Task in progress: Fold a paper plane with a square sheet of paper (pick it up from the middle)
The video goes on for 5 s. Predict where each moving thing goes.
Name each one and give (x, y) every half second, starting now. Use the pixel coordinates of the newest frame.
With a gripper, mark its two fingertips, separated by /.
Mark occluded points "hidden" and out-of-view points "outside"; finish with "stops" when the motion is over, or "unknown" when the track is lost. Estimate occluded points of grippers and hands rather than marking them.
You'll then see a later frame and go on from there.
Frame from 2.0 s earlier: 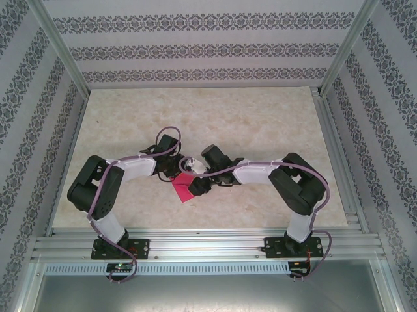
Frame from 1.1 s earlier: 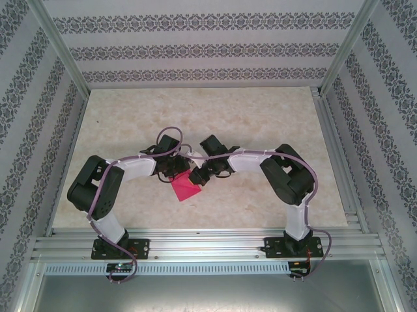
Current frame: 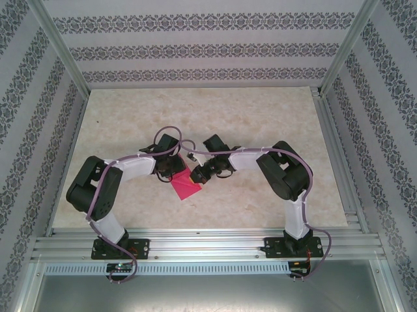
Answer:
robot's left gripper: (177, 171)/(182, 169) (176, 171)/(181, 168) (176, 170)/(182, 168) (173, 166)/(179, 163) (176, 164)/(182, 161) (182, 160)/(187, 157) (182, 160)/(187, 158) (182, 160)/(187, 157) (181, 161)/(186, 158) (178, 156)/(184, 153) (178, 173)/(182, 169)
robot's right gripper: (190, 180)/(190, 180) (189, 177)/(189, 177) (190, 178)/(190, 178) (190, 179)/(190, 179) (188, 180)/(188, 180) (186, 178)/(186, 178) (186, 173)/(186, 173) (188, 175)/(188, 175) stops

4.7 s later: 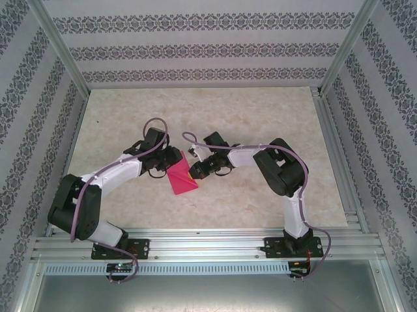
robot's left gripper: (175, 162)/(180, 158) (177, 176)/(182, 172) (177, 173)/(183, 169) (180, 178)/(185, 173) stops
robot's right gripper: (188, 177)/(188, 177) (188, 178)/(188, 178) (189, 178)/(189, 178) (189, 178)/(189, 178) (189, 178)/(190, 177) (191, 174)/(192, 174) (186, 180)/(186, 180) (189, 186)/(189, 186) (190, 188)/(190, 188) (196, 192)/(196, 192) (191, 179)/(191, 179)

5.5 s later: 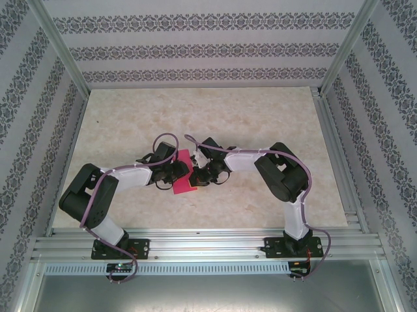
robot's left gripper: (181, 176)/(187, 172) (186, 173)/(191, 170) (187, 177)/(192, 173) (182, 173)/(187, 170) (177, 168)/(182, 164) stops
robot's right gripper: (191, 187)/(191, 187) (191, 186)/(191, 186) (192, 186)/(192, 186) (191, 185)/(191, 185) (191, 185)/(191, 185) (188, 177)/(188, 177) (186, 182)/(186, 182) (191, 186)/(191, 186) (200, 188)/(202, 188) (193, 174)/(198, 175) (188, 176)/(191, 176)

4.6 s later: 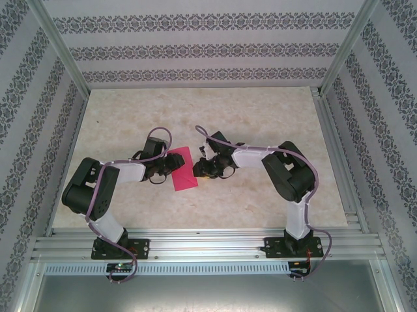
robot's left gripper: (178, 167)/(183, 163) (178, 167)/(183, 163) (176, 166)/(183, 162) (173, 167)/(180, 163) (166, 169)/(176, 163) (168, 168)/(179, 159) (178, 172)/(183, 167) (180, 167)/(181, 166) stops
robot's right gripper: (193, 176)/(199, 177) (188, 176)/(191, 176) (189, 170)/(195, 171) (188, 171)/(194, 172) (189, 172)/(189, 172) (190, 165)/(190, 165) (190, 164)/(190, 164) (188, 164)/(192, 166) (190, 169)/(196, 172) (186, 172)/(191, 176) (186, 171)/(189, 173)

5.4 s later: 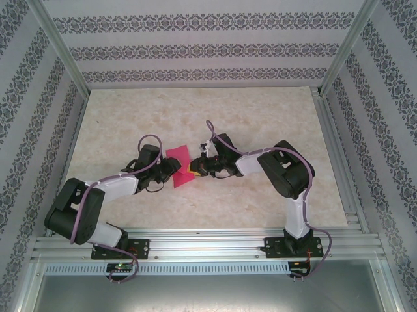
red folded paper: (180, 166) (203, 146) (217, 161) (213, 162) (211, 164) (213, 170) (214, 174) (213, 174) (212, 174) (210, 172) (210, 171)
robot's left gripper: (175, 172)/(180, 167) (157, 163)/(171, 151) (145, 164)/(159, 150) (144, 167)/(157, 153) (145, 167)/(158, 153) (141, 166)/(154, 152) (152, 164)/(164, 151) (199, 147)/(206, 144) (200, 160)/(208, 158) (199, 163)/(206, 160) (199, 163)/(205, 161)
robot's right gripper: (187, 171)/(188, 171) (207, 158)/(207, 158) (224, 166)/(224, 166) (210, 179)/(210, 179) (237, 157)/(237, 157) (213, 179)/(215, 175) (209, 175)/(222, 167) (226, 177)/(239, 184) (222, 178)/(230, 187) (222, 176)/(227, 184) (220, 168)/(227, 176)

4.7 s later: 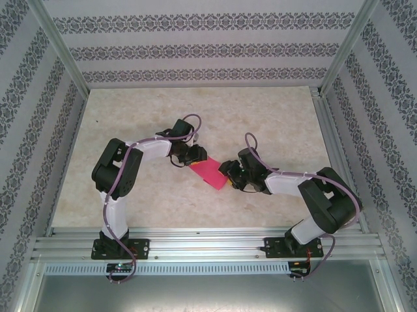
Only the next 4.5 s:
robot's right gripper: (219, 171)/(225, 179) (221, 165)/(227, 173) (225, 172)/(228, 175) (220, 174)/(220, 174) (213, 177)/(213, 177) (206, 177)/(206, 177) stops

